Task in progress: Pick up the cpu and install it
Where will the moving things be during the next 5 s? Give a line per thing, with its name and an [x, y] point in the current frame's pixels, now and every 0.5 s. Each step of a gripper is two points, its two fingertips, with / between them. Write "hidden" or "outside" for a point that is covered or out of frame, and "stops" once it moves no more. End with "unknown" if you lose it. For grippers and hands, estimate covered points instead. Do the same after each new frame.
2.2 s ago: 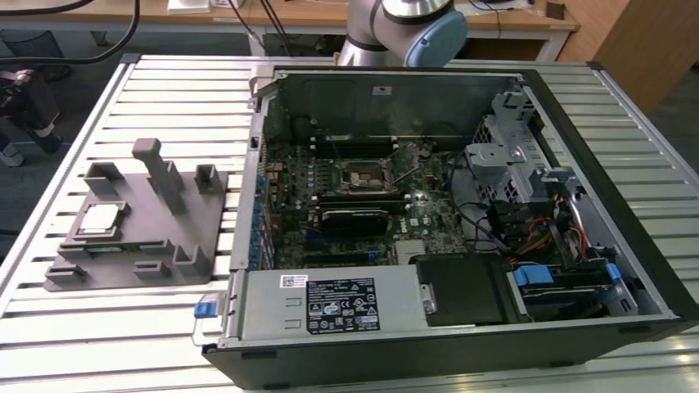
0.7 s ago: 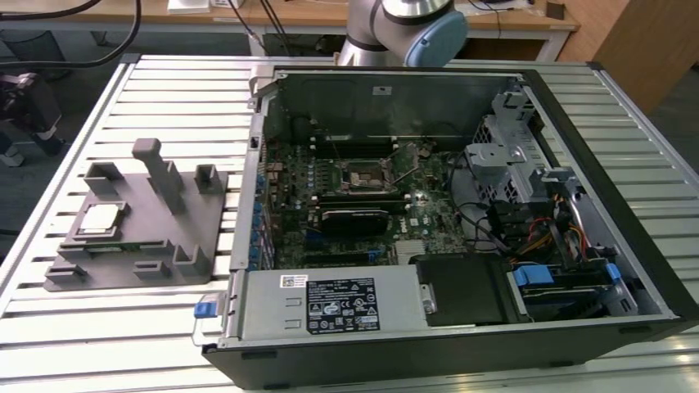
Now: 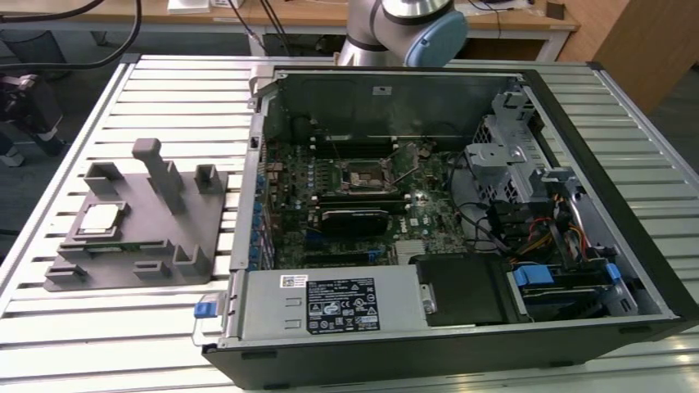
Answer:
gripper: [62, 177]/[19, 177] [63, 178]/[20, 178] [64, 178]/[21, 178] [65, 179]/[22, 179] [67, 181]/[24, 181] [68, 182]/[26, 182] [70, 183]/[28, 183] stops

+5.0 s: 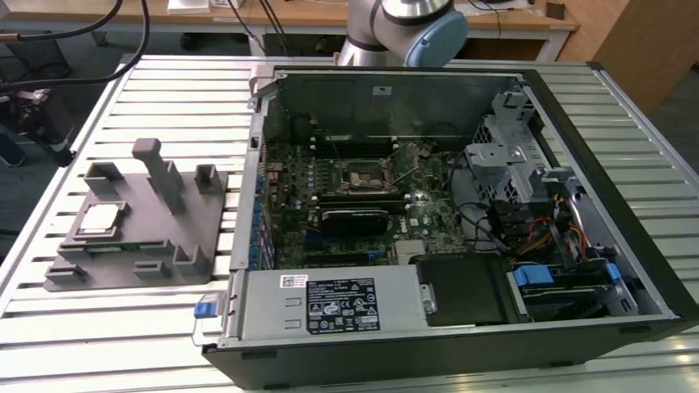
gripper: [73, 186]/[31, 185] [73, 186]/[31, 186] [74, 187]/[32, 187] [74, 187]/[33, 187] [75, 188]/[34, 188] [78, 191]/[37, 191] [83, 195]/[42, 195] [85, 198]/[44, 200] [86, 201]/[44, 202] [94, 204]/[53, 206] [97, 206]/[56, 209]

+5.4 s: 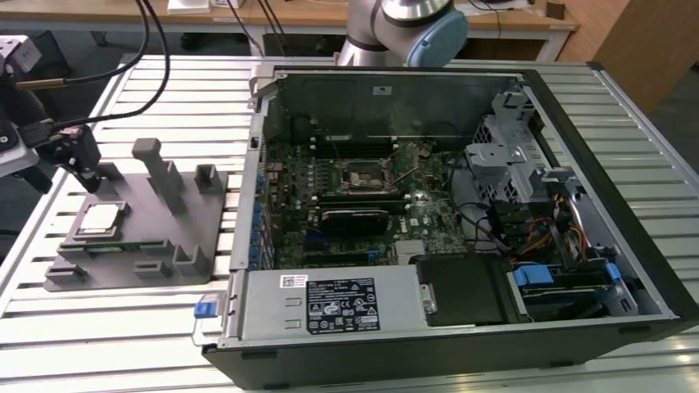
gripper: [99, 209]/[59, 212] [102, 213]/[63, 215] [105, 216]/[66, 219] [109, 219]/[70, 222] [113, 223]/[75, 225] [115, 224]/[77, 227] [117, 225]/[77, 228] [120, 227]/[78, 230] [122, 230]/[80, 233] stops

